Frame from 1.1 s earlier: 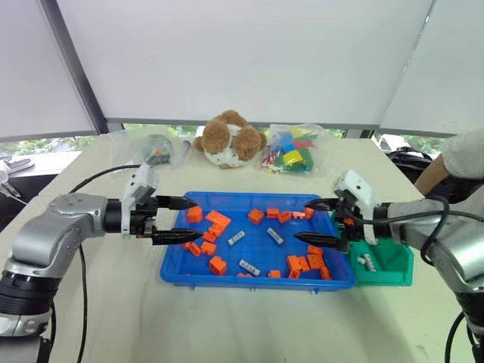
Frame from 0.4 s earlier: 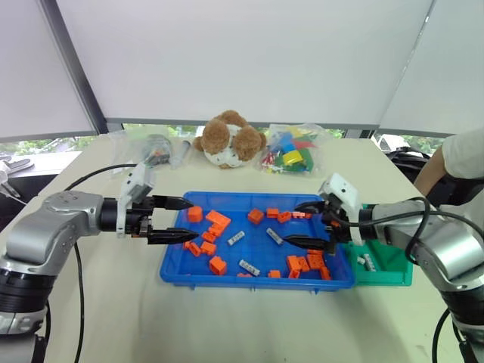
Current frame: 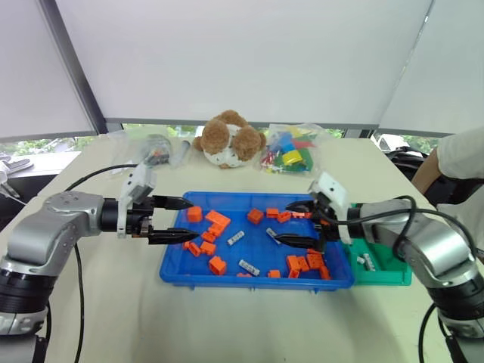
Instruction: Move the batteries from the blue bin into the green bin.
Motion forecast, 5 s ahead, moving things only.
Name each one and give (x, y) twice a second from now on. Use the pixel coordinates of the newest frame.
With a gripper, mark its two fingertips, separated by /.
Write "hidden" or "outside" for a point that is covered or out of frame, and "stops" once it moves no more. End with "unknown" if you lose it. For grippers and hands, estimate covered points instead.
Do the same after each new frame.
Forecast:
silver battery: (236, 237) (236, 237) (233, 238) (228, 239) (256, 229) (350, 213) (363, 246) (365, 248) hidden hidden hidden
silver battery: (249, 268) (249, 268) (247, 268) (243, 268) (245, 268) (249, 268) (249, 268) (249, 268) (249, 267) (252, 260) (255, 245)
left gripper: (194, 204)/(200, 234) (193, 203)/(199, 234) (188, 200)/(197, 231) (188, 202)/(197, 232) (192, 203)/(201, 234) (201, 203)/(209, 233) stops
right gripper: (285, 208)/(273, 237) (242, 211)/(236, 240) (235, 225)/(233, 253) (232, 228)/(229, 245) (263, 225)/(262, 233) (359, 206)/(354, 217) (358, 212)/(345, 238) (272, 221)/(265, 252) (246, 241)/(242, 271) (250, 246)/(248, 270) (254, 236)/(252, 251)

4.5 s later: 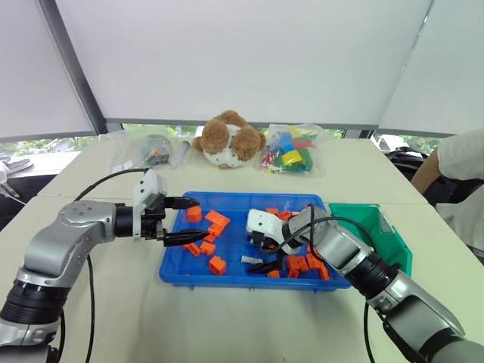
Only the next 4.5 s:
silver battery: (252, 260) (255, 245) (258, 229) (339, 208) (359, 237) hidden hidden hidden hidden hidden
silver battery: hidden hidden (275, 236) (275, 236) (275, 236) (275, 236) (275, 235) (293, 216) (325, 226) (350, 234)
left gripper: (200, 203)/(209, 234) (201, 200)/(211, 231) (202, 198)/(212, 228) (204, 201)/(213, 230) (207, 199)/(217, 227) (207, 198)/(217, 227) (206, 199)/(216, 228) stops
right gripper: (250, 246)/(248, 270) (254, 236)/(252, 251) (258, 226)/(256, 233) (344, 195)/(336, 206) (342, 210)/(325, 229) (293, 215)/(279, 233) (285, 223)/(276, 236) (296, 213)/(291, 219) (336, 206)/(321, 222) (351, 195)/(332, 222)

